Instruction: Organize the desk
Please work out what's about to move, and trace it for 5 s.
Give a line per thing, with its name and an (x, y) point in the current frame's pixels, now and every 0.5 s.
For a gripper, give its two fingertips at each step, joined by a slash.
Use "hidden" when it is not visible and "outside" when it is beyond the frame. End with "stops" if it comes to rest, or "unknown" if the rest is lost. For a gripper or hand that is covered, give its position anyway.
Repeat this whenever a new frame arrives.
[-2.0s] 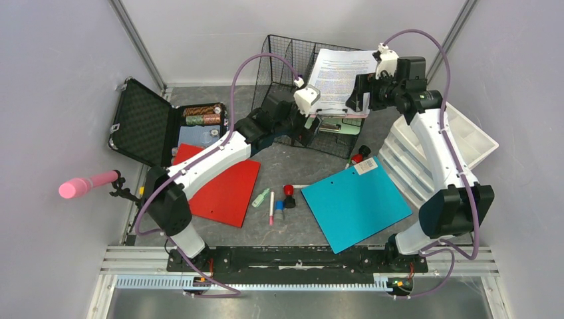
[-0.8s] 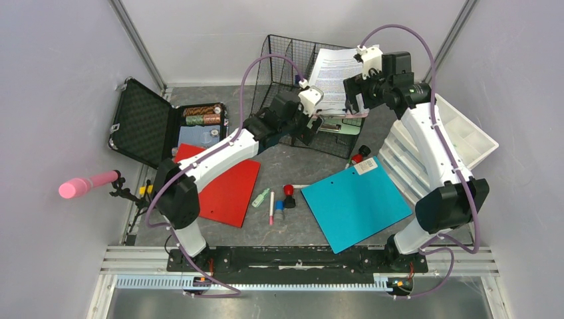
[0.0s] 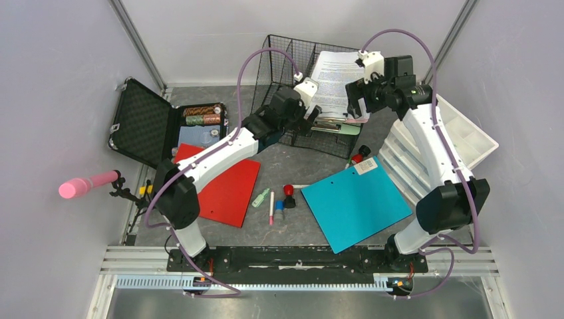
robot's left gripper: (286, 106)/(308, 120) (283, 105)/(306, 117) (281, 104)/(304, 116) (278, 101)/(302, 113) (277, 102)/(300, 115) (277, 102)/(300, 114) (275, 101)/(299, 113) (274, 102)/(298, 114) (274, 106)/(297, 118) (270, 103)/(294, 116) (268, 105)/(292, 118)
robot's right gripper: (348, 109)/(371, 98) (350, 108)/(372, 99) (353, 104)/(375, 94) (348, 99)/(369, 90) (348, 98)/(370, 87) (341, 94)/(362, 81) (341, 101)/(354, 91) (340, 100)/(352, 91) (338, 104)/(354, 91) (348, 106)/(357, 95) (349, 118)/(354, 108)

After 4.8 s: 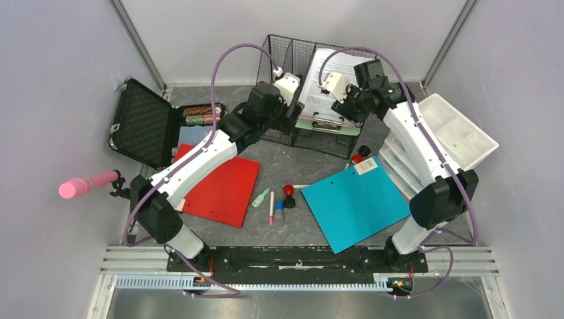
robot's left gripper: (269, 105)/(293, 118) (267, 106)/(290, 118) (263, 105)/(287, 117) (262, 105)/(286, 117) (262, 105)/(286, 118) (261, 105)/(285, 117) (260, 104)/(284, 117) (258, 108)/(282, 120) (250, 130)/(271, 146) (240, 160)/(255, 180) (248, 171)/(261, 192)
robot's right gripper: (349, 118)/(355, 107) (349, 117)/(354, 108) (349, 115)/(354, 106) (351, 117)/(356, 108) (356, 121)/(360, 112) (356, 120)/(359, 112) (357, 118)/(359, 110) (348, 114)/(357, 96) (341, 125)/(356, 105) (337, 182)/(344, 157) (331, 196)/(331, 171)

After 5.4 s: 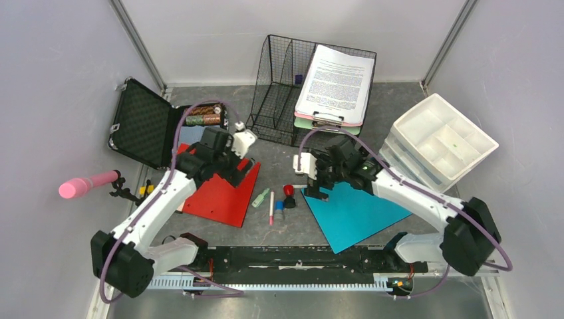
red binder: (212, 185) (210, 185) (208, 185) (207, 183) (207, 178) (213, 162) (224, 141) (244, 113) (263, 85) (276, 70) (277, 73)
robot's left gripper: (225, 159)/(243, 176) (193, 181)/(208, 202) (193, 196)/(201, 220) (193, 194)/(202, 217) (194, 194)/(203, 217) (197, 178)/(210, 203) (199, 146)/(220, 169) (200, 125)/(227, 131) (228, 108)/(242, 103) (243, 87)/(248, 83) (247, 82)/(247, 81)
robot's right gripper: (307, 195)/(308, 169) (260, 196)/(269, 178) (248, 191)/(259, 179) (245, 183)/(253, 177) (245, 177)/(247, 176) (251, 172)/(251, 172) (270, 131)/(270, 131) (296, 104)/(296, 104) (316, 95)/(316, 95) (319, 100)/(319, 100) (319, 104)/(319, 104)

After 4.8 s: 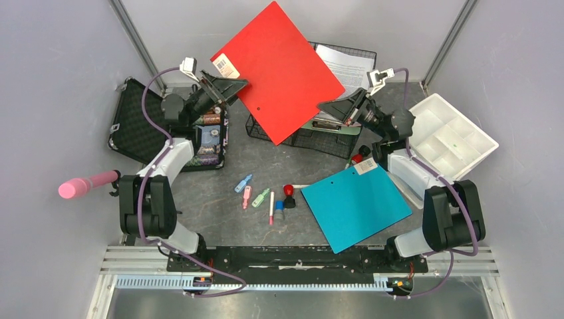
red binder: (278, 72) (276, 74) (234, 50) (218, 32) (251, 42) (247, 41) (236, 37) (254, 47) (264, 57) (267, 70) (271, 75)
robot's left gripper: (248, 85)/(247, 80) (248, 83)/(247, 81) (208, 57)/(208, 55) (202, 36)/(206, 36) (234, 47)/(238, 48) (229, 46)/(233, 46) (222, 42)/(227, 42) (245, 56)/(249, 58) (254, 63)/(258, 66) (255, 80)/(259, 83) (238, 67)/(258, 77)
robot's right gripper: (319, 104)/(319, 104) (320, 105)/(320, 104) (339, 98)/(343, 94) (343, 98)/(349, 93) (345, 100)/(354, 95) (350, 100)/(359, 96) (349, 100)/(359, 96) (349, 101)/(359, 98) (348, 102)/(359, 100) (348, 103)/(360, 99) (347, 113)/(362, 97)

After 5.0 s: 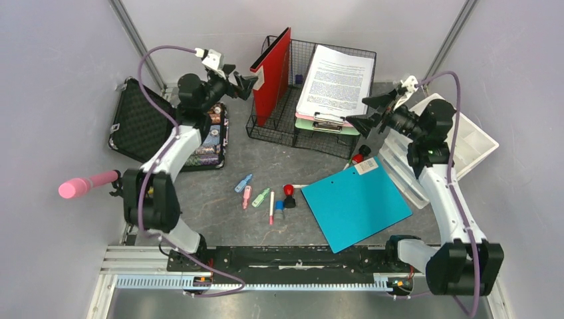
blue binder: (356, 204) (356, 204) (356, 204) (356, 204) (355, 203) (353, 198) (352, 197) (353, 200) (348, 185) (323, 143) (307, 155)
robot's left gripper: (236, 66)/(257, 76) (266, 130)/(279, 147) (306, 180)/(313, 193) (316, 176)/(326, 189) (319, 178)/(329, 191) (319, 180)/(329, 191) (319, 182)/(324, 188) (325, 183)/(325, 183) (315, 171)/(315, 172) (283, 138)/(283, 139) (264, 153)/(264, 154)
robot's right gripper: (348, 116)/(363, 99) (350, 181)/(358, 157) (362, 214)/(365, 190) (376, 226)/(375, 201) (379, 232)/(376, 208) (377, 223)/(375, 202) (376, 222)/(375, 201) (375, 221)/(375, 199) (365, 187)/(372, 161) (365, 139)/(386, 111) (348, 151)/(361, 122)

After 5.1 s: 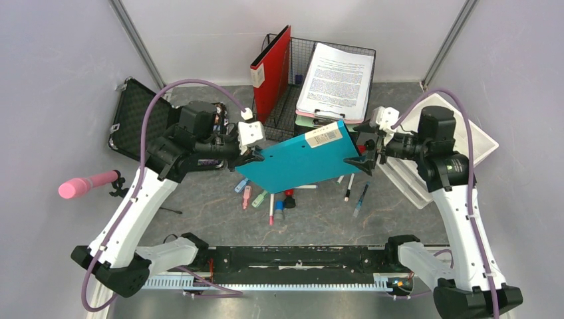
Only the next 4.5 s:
blue binder: (302, 159) (309, 159) (309, 156) (305, 158) (291, 138) (267, 94) (261, 47) (277, 50) (285, 56) (290, 60)
robot's left gripper: (264, 155)/(264, 156) (266, 156)/(266, 157) (288, 140)/(289, 161) (305, 142)/(305, 153) (302, 151)/(302, 157) (252, 86)/(256, 89) (249, 45)/(254, 45) (265, 43)/(270, 44) (272, 51)/(276, 53) (279, 63)/(284, 65)
robot's right gripper: (344, 158)/(353, 129) (340, 156)/(341, 154) (341, 157)/(341, 157) (342, 157)/(342, 157) (341, 167)/(344, 148) (345, 150)/(359, 124) (342, 144)/(357, 121) (342, 142)/(357, 121) (343, 144)/(358, 124) (344, 145)/(359, 126)

